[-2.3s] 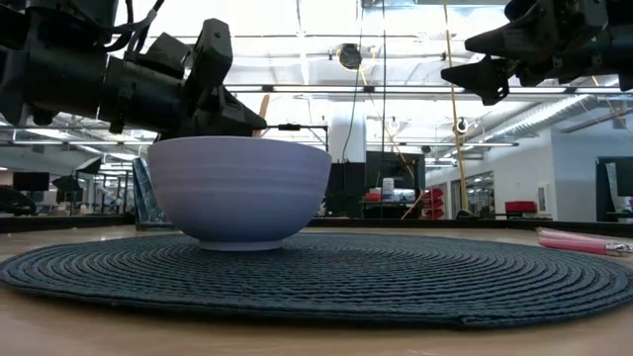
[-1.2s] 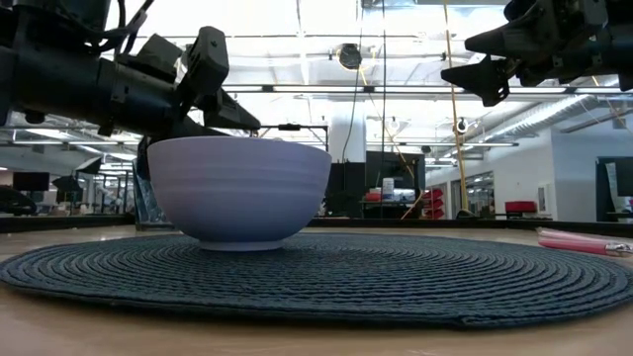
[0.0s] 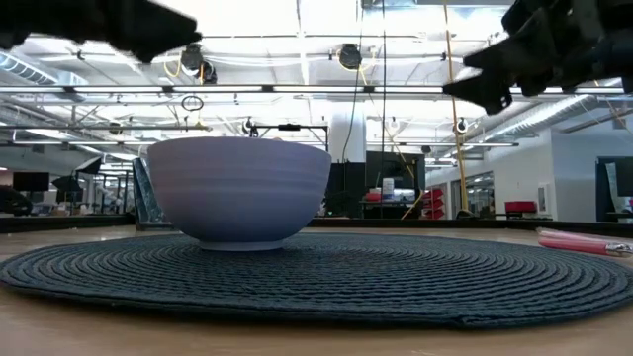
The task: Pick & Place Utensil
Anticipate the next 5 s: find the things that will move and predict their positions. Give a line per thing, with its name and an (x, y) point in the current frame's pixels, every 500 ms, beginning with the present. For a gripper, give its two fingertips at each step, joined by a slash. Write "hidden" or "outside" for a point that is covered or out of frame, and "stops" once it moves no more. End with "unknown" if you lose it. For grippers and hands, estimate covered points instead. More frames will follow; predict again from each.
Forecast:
robot's left gripper: (202, 31)/(197, 20) (178, 46)/(172, 31) (171, 51)/(155, 34) (163, 55)/(142, 38) (162, 67)/(141, 50) (162, 68)/(141, 51) (160, 79)/(139, 62) (160, 77)/(140, 60) (161, 76)/(140, 59) (161, 73)/(141, 55) (161, 72)/(141, 54)
robot's right gripper: (460, 65)/(442, 90) (449, 125)/(445, 143) (448, 159)/(464, 169) (511, 195)/(549, 202) (545, 241)/(589, 239) (547, 242)/(577, 239) (539, 242)/(569, 241) (563, 267)/(589, 262) (592, 269)/(606, 263) (592, 267)/(600, 263) (600, 270)/(612, 262)

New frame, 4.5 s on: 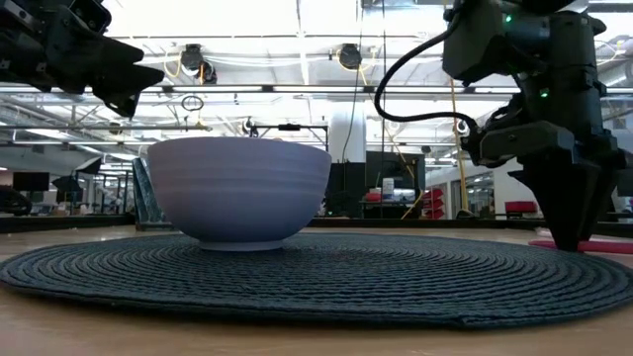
red-handled metal utensil: (613, 248) (613, 248) (614, 248) (614, 248) (614, 248) (593, 233) (579, 229) (564, 224) (534, 182) (442, 96) (375, 85)
pink straw: (590, 237) (590, 237) (590, 237) (590, 237) (587, 237) (574, 235) stops
robot's left gripper: (161, 73)/(141, 55) (161, 72)/(141, 54) (161, 72)/(141, 54) (161, 72)/(141, 54) (161, 72)/(141, 54) (161, 72)/(141, 53) (161, 72)/(141, 53) (161, 72)/(141, 53) (161, 73)/(141, 53) (163, 72)/(144, 53) (165, 60)/(146, 40)
robot's right gripper: (592, 267)/(600, 263) (600, 270)/(612, 262) (610, 271)/(618, 264) (602, 267)/(606, 264) (587, 264)/(590, 261) (546, 237)/(550, 235) (526, 221)/(530, 220) (512, 219)/(515, 218) (477, 172)/(480, 173) (397, 58)/(399, 63) (337, 3)/(339, 11)

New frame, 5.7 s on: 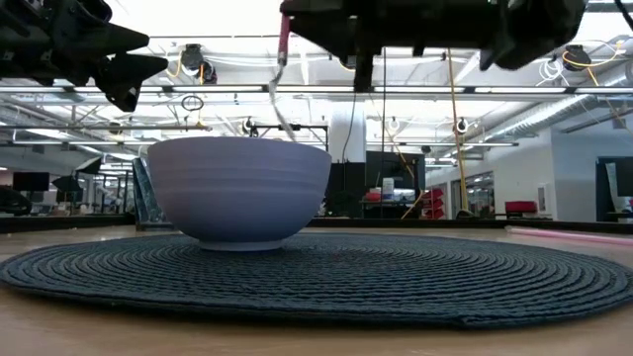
red-handled metal utensil: (281, 69) (274, 91) (274, 91) (274, 91) (269, 113) (263, 134) (265, 150) hidden hidden hidden hidden
robot's left gripper: (165, 60)/(146, 40) (165, 60)/(146, 39) (165, 60)/(146, 39) (165, 60)/(147, 39) (169, 64)/(153, 44) (169, 62)/(153, 42) (169, 61)/(153, 40) (169, 60)/(153, 39) (169, 65)/(155, 42) (175, 99)/(177, 91) (173, 148)/(173, 147)
robot's right gripper: (281, 18)/(283, 27) (273, 44)/(275, 53) (273, 44)/(275, 53) (273, 43)/(275, 52) (267, 58)/(270, 67) (262, 90)/(265, 98) (262, 103)/(269, 115) (259, 92)/(268, 109) (283, 56)/(287, 72) (384, 19)/(379, 34) (445, 24)/(433, 41)

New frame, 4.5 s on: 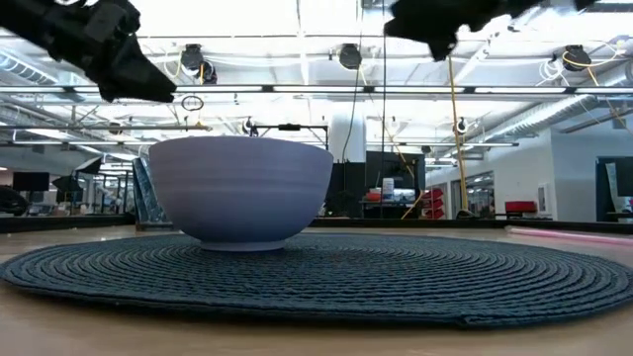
blue patterned glass: (157, 193) (157, 193) (157, 193) (157, 193) (153, 192) (152, 177) (210, 119) (289, 76) (309, 122) (330, 167) (341, 186)
robot's left gripper: (175, 99)/(177, 91) (173, 148)/(173, 147) (176, 153)/(175, 154) (159, 154)/(158, 158) (155, 178)/(156, 181) (156, 180)/(156, 180) (214, 101)/(214, 101) (288, 57)/(288, 56) (323, 115)/(323, 115) (335, 149)/(336, 149) (345, 162)/(345, 161)
robot's right gripper: (384, 19)/(379, 34) (445, 24)/(433, 41) (459, 37)/(445, 53) (460, 39)/(445, 54) (455, 26)/(441, 43) (455, 28)/(442, 45) (460, 50)/(447, 65) (461, 38)/(447, 55) stops

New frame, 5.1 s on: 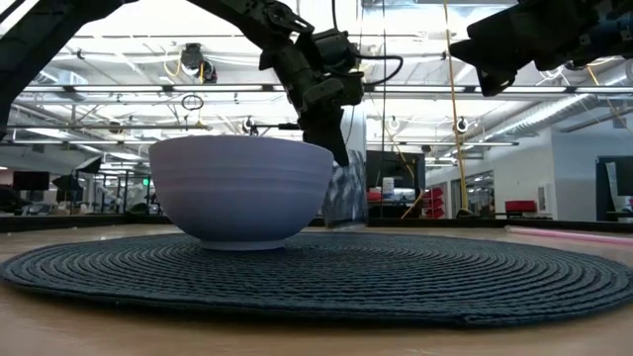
blue patterned glass: (343, 189) (343, 191) (342, 193) (342, 195) (342, 195) (342, 195) (342, 195) (343, 195) (350, 195) (361, 195) (376, 161)
robot's left gripper: (344, 163)/(344, 161) (344, 162)/(344, 162) (338, 108)/(338, 104) outside (200, 11)/outside (190, 8)/outside (191, 10)/outside stops
robot's right gripper: (461, 39)/(447, 55) (461, 38)/(447, 55) (455, 43)/(443, 59) (407, 70)/(406, 74) (344, 115)/(344, 115) (334, 141)/(333, 142) (337, 161)/(337, 162) (347, 173)/(346, 174) (349, 175)/(349, 175) (358, 176)/(358, 176) (375, 134)/(375, 134)

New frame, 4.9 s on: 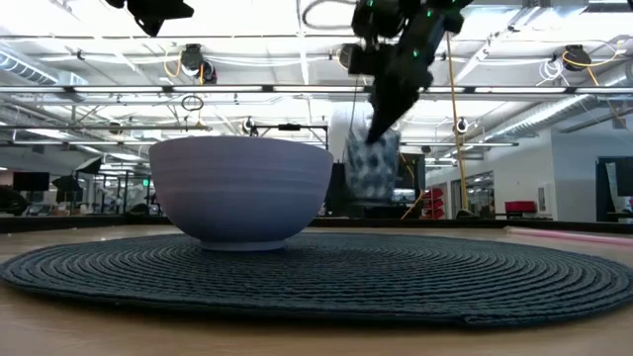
blue patterned glass: (372, 167) (392, 134) (401, 116) (409, 161) (411, 176) stops
robot's right gripper: (372, 147)/(372, 147) (394, 105)/(393, 105) (408, 76)/(408, 77) (415, 125)/(415, 125) (416, 137)/(415, 137) (425, 154)/(420, 156) (425, 118)/(410, 129) (448, 56)/(441, 66) (476, 48)/(472, 57) (509, 94)/(507, 98) (519, 127)/(528, 130)

